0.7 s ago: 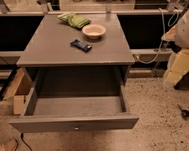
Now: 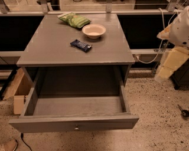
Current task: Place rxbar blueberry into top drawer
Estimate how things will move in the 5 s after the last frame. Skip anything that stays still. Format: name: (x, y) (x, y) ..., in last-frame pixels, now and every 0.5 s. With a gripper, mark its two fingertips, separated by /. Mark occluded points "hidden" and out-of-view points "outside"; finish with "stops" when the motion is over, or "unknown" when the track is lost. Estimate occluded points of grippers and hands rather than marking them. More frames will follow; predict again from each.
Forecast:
robot gripper with yellow fingers: (159, 80)/(158, 36) (140, 66)/(150, 33) (131, 61)/(145, 32) (122, 58)/(137, 31) (105, 51)/(121, 28) (91, 50)/(108, 27) (83, 49)/(100, 27) (78, 48)/(93, 27) (75, 50)/(88, 28) (73, 51)/(85, 29) (72, 52)/(84, 30)

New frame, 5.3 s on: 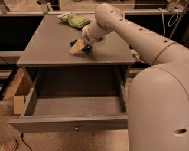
dark blue snack bar: (81, 46) (81, 46) (80, 46) (80, 47) (82, 49) (83, 50) (85, 58) (89, 72) (94, 89) (93, 93) (88, 98)
robot gripper with yellow fingers: (72, 52)/(83, 31) (74, 50)/(83, 35) (78, 48)/(82, 42) (78, 50)/(81, 43) (80, 51)/(84, 44) (82, 52)/(86, 44) (84, 61)/(88, 53) (88, 76)/(92, 68) (92, 91)/(96, 84) (91, 96)/(95, 89) (87, 100)/(91, 93)

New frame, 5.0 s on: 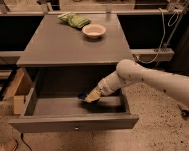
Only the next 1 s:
dark blue snack bar: (88, 98) (88, 105) (88, 105)
robot gripper with yellow fingers: (87, 100)/(91, 93) (80, 103)/(89, 87) (81, 103)/(93, 82)

